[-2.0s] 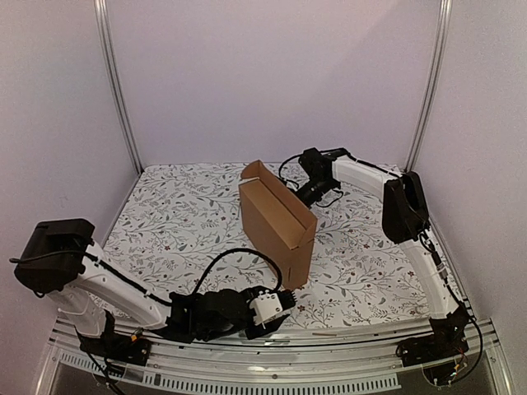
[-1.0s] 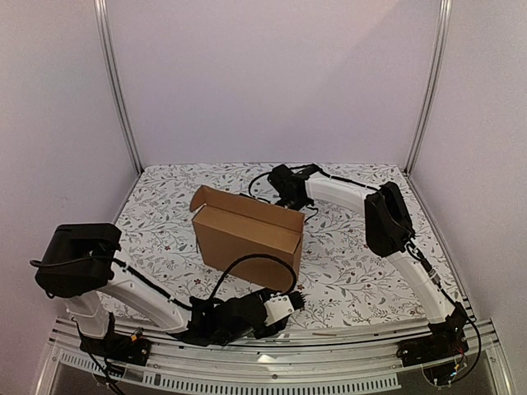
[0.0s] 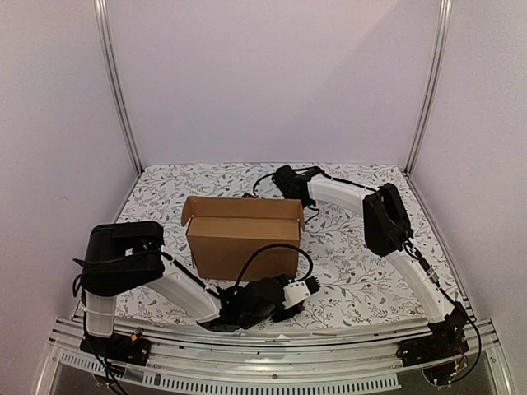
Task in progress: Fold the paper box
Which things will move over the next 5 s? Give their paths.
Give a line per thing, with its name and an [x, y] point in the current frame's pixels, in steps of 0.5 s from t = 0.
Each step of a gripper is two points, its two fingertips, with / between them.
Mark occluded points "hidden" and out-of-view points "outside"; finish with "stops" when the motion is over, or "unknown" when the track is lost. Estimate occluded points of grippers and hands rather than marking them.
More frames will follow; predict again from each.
brown cardboard box: [244, 239] [244, 239] [244, 239] [244, 239] [248, 241] [252, 243] stops
robot's left gripper: [294, 277]/[303, 296] [306, 285]/[314, 307] [215, 194]/[242, 208] [164, 205]/[185, 209] [180, 215]/[191, 218] [193, 213]/[196, 214] [197, 200]/[204, 203] [203, 186]/[209, 189] [204, 197]/[207, 198] [204, 200]/[205, 200] [203, 202]/[203, 202]
robot's right gripper: [252, 238]/[255, 237] [291, 199]/[296, 201] [323, 189]/[324, 180] [317, 225]/[314, 211] [308, 239]/[302, 225] [310, 251]/[303, 237] [323, 261]/[316, 248] [327, 233]/[320, 213] [315, 232]/[309, 211] [310, 234]/[306, 215] [313, 238]/[307, 217]

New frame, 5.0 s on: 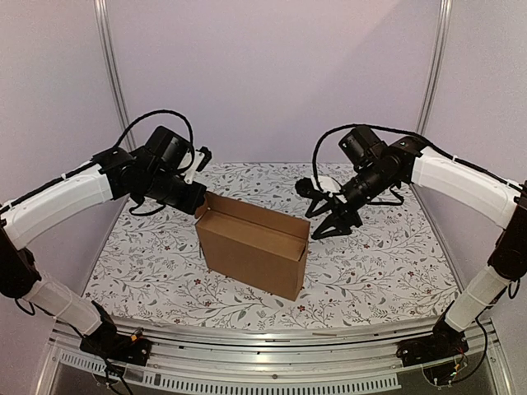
robot's right gripper: [313, 238]/[307, 217] [310, 239]/[306, 219] [309, 241]/[304, 221] [307, 240]/[304, 220] [309, 243]/[304, 222] [311, 246]/[306, 225] [311, 248]/[305, 227] [311, 248]/[305, 228] [308, 244]/[304, 226] [308, 244]/[305, 226] [305, 249]/[302, 230]

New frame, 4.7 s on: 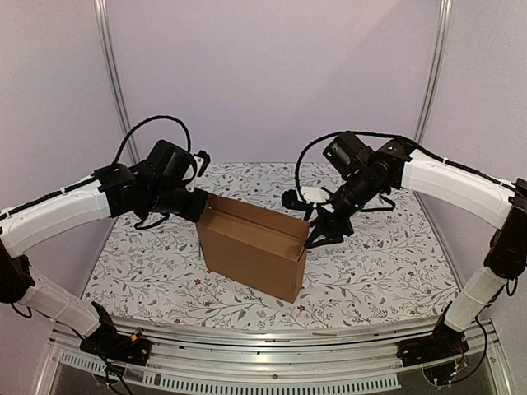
robot's right gripper: [307, 246]/[303, 228] [306, 248]/[303, 229] [306, 248]/[303, 229] [307, 248]/[304, 228] [308, 248]/[305, 228] [309, 255]/[306, 232] [312, 237]/[310, 208] [293, 226]/[295, 208] [291, 228]/[292, 221] [292, 219]/[293, 199] [291, 216]/[291, 209]

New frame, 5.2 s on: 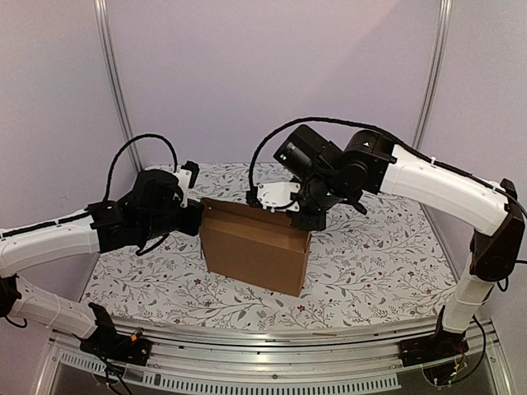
brown cardboard box: [254, 246] [254, 247] [252, 249] [247, 249] [245, 249] [245, 249] [245, 250] [245, 251] stops
robot's left gripper: [203, 211]/[203, 211] [203, 212]/[204, 212] [201, 215]/[203, 216] [191, 227]/[203, 232] [181, 184]/[198, 187] [187, 200]/[201, 202] [187, 203]/[198, 205] [194, 208]/[203, 209] stops
robot's right gripper: [291, 216]/[291, 213] [288, 221]/[288, 219] [285, 230]/[285, 228] [282, 231]/[282, 230] [281, 231]/[281, 229] [281, 233]/[281, 229] [281, 234]/[281, 229] [280, 235]/[280, 229] [284, 258]/[281, 230] [312, 200]/[320, 178] [298, 216]/[307, 223]

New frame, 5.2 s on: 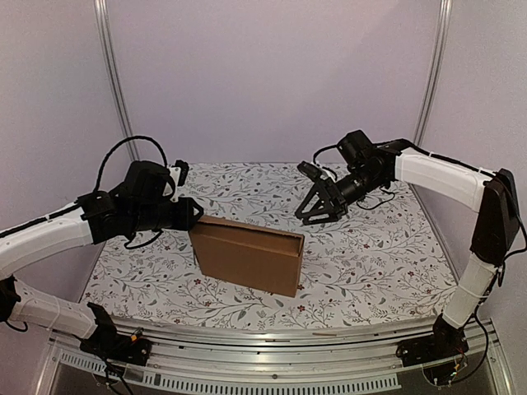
robot's left gripper: [194, 212]/[203, 212] [194, 211]/[203, 212] [194, 214]/[203, 214] [194, 217]/[202, 217] [191, 216]/[202, 216] [191, 217]/[201, 217] [181, 215]/[191, 212] [187, 219]/[196, 215] [192, 222]/[199, 217] [198, 227]/[201, 223] [195, 212]/[202, 206]
robot's right gripper: [297, 216]/[304, 223] [293, 237]/[301, 242] [292, 243]/[300, 243] [291, 247]/[299, 245] [290, 250]/[297, 247] [290, 254]/[298, 248] [291, 254]/[300, 248] [292, 254]/[301, 248] [292, 254]/[301, 248] [292, 255]/[301, 248] [301, 236]/[310, 230]

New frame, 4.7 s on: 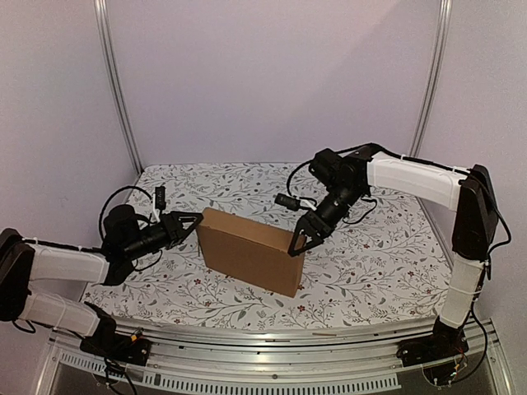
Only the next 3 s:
brown cardboard box: [251, 251] [253, 249] [256, 249] [265, 241] [270, 242] [276, 243] [278, 244]
robot's left gripper: [199, 223]/[202, 219] [190, 185]/[198, 179] [204, 215]/[213, 211] [210, 180]/[222, 176] [203, 182]/[217, 181] [172, 188]/[204, 191] [166, 181]/[198, 189]
robot's right gripper: [292, 254]/[301, 248] [308, 219]/[315, 212] [306, 238]/[313, 236] [315, 226]/[321, 233] [353, 221]/[364, 225] [379, 169]/[403, 158] [384, 166]/[410, 159]

